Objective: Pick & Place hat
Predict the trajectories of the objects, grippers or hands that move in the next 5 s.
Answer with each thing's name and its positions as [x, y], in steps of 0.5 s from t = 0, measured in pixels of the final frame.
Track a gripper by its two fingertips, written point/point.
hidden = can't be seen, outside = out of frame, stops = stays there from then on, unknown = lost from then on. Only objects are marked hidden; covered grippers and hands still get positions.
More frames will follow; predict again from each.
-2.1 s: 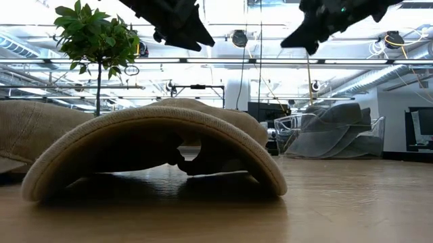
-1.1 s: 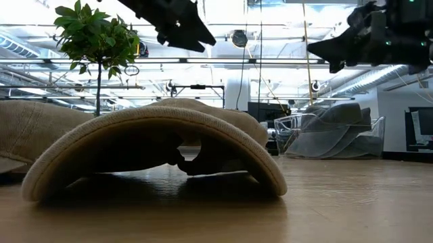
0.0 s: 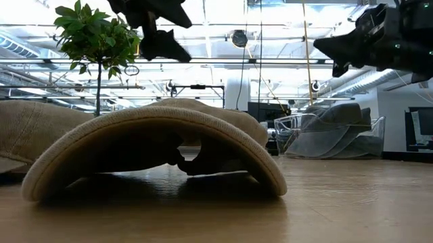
beige baseball cap: [154, 147] [154, 147] [154, 148] [162, 145] [181, 137] [195, 114] [205, 103] [213, 101] [226, 80] [235, 75] [244, 80]
robot's left gripper: [191, 58]/[190, 25] [184, 70]/[181, 30] [175, 146]/[173, 119] [178, 150]/[175, 132] [187, 100]/[187, 100] [200, 52]/[200, 52] [200, 61]/[200, 61] [198, 62]/[198, 62] [216, 32]/[216, 32] [231, 39]/[231, 39] [234, 37]/[234, 37]
robot's right gripper: [314, 37]/[314, 37] [319, 27]/[313, 36] [318, 30]/[311, 40] [316, 35]/[309, 45] [314, 38]/[308, 47] [305, 52]/[300, 64] [262, 30]/[254, 52] [250, 26]/[237, 53] [246, 23]/[234, 50] outside/[235, 29] [250, 8]/[237, 38]

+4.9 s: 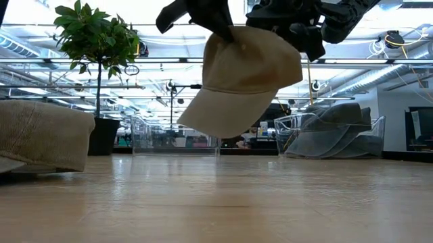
beige baseball cap: [242, 81] [250, 74] [248, 58] [254, 62] [260, 66] [260, 56] [256, 38] [268, 16] [277, 7] [277, 9] [277, 12]
robot's left gripper: [234, 38]/[233, 39] [238, 33]/[238, 33] [238, 15]/[239, 17] [216, 11]/[229, 15] [194, 45]/[207, 47] [195, 50]/[206, 51] [197, 53]/[210, 53] [229, 45]/[240, 33] [240, 24]/[245, 6] [243, 19]/[248, 1] [249, 3]/[249, 2]
robot's right gripper: [250, 6]/[237, 36] [244, 20]/[238, 35] [240, 25]/[240, 26] [239, 36]/[239, 37] [255, 42]/[255, 42] [256, 41]/[256, 41] [254, 27]/[254, 27] outside outside outside outside

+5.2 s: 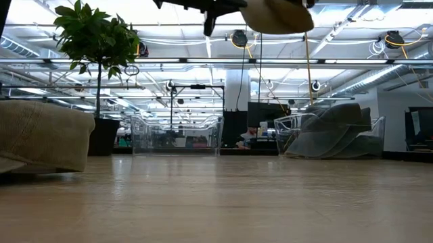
beige baseball cap: [277, 14] [229, 18] [201, 72] [193, 109] [186, 123] [191, 132] [186, 131] [180, 134] [179, 134] [179, 136] [183, 136]
robot's left gripper: [244, 4]/[245, 3] [199, 6]/[199, 5] [177, 49]/[177, 48] [169, 87]/[170, 86] [164, 96]/[165, 95] [166, 119]/[168, 118] [156, 115]/[161, 112] [153, 99]/[165, 92] [167, 94]/[174, 92] [186, 117]/[186, 117] [210, 112]/[211, 111]
robot's right gripper: outside [282, 1]/[285, 11] [281, 6]/[284, 15] [278, 9]/[281, 18] [278, 9]/[281, 17] [278, 9]/[281, 17] [278, 9]/[281, 18] [278, 9]/[281, 18] [278, 9]/[281, 18] [277, 14]/[280, 22] [276, 14]/[280, 22]

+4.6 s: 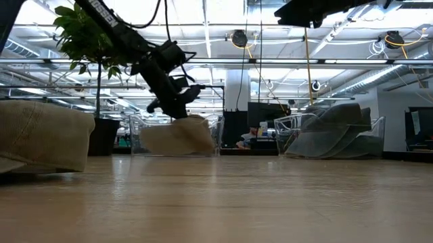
beige baseball cap: [179, 136] [183, 136] [184, 137] [185, 137] [187, 138] [189, 137] [191, 137] [191, 138] [190, 140] stops
clear plastic bin: [175, 136] [175, 136] [177, 136] [179, 136] stops
robot's left gripper: [189, 121]/[190, 121] [211, 110]/[212, 110] [197, 119]/[197, 119] [214, 117]/[214, 117] [185, 109]/[185, 109] [173, 137]/[173, 137] [179, 116]/[180, 116] [183, 130]/[183, 130] [187, 132]/[188, 131] [193, 64]/[193, 61] [149, 33]/[146, 11]

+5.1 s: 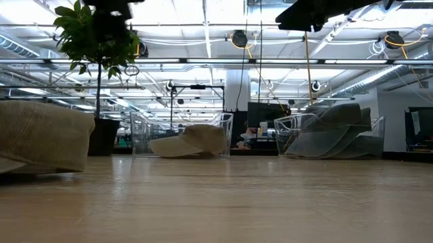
beige baseball cap: [39, 137] [39, 137] [39, 137] [39, 137] [39, 138] [38, 140] [63, 119] [123, 57] [147, 63] [167, 53] [169, 53]
robot's left gripper: [135, 41]/[135, 18] [50, 70]/[62, 59] outside outside outside outside [22, 67]/[22, 66] [146, 20]/[146, 20] [162, 36]/[162, 36] [176, 27]/[176, 27] [178, 26]/[178, 26]
robot's right gripper: [277, 19]/[281, 26] [277, 18]/[281, 26] [277, 18]/[281, 26] [277, 17]/[281, 26] [277, 17]/[281, 26] [277, 17]/[281, 26] [277, 17]/[281, 26] [277, 17]/[281, 26] [276, 12]/[281, 26] [251, 19]/[252, 37] [218, 30]/[216, 52]

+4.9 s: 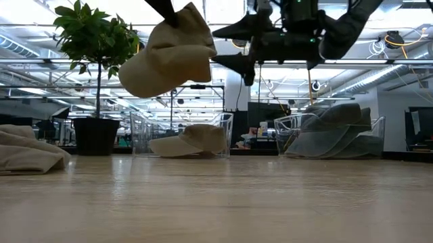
beige baseball cap: [169, 53] [170, 53] [195, 62] [225, 46] [246, 29] [254, 18] [252, 6] [247, 3] [247, 3] [246, 11] [245, 19]
robot's left gripper: [178, 26]/[178, 26] [178, 26]/[178, 26] [179, 28]/[179, 28] [166, 51]/[178, 48] [199, 66]/[207, 53] [221, 44]/[224, 24] [223, 41]/[226, 20] [227, 29]/[229, 7] [227, 35]/[229, 12] [241, 51]/[238, 28] [241, 36]/[233, 12]
robot's right gripper: [221, 28]/[219, 50] [208, 28]/[206, 49] [213, 19]/[213, 20] [235, 5]/[235, 6] outside outside outside outside outside outside outside

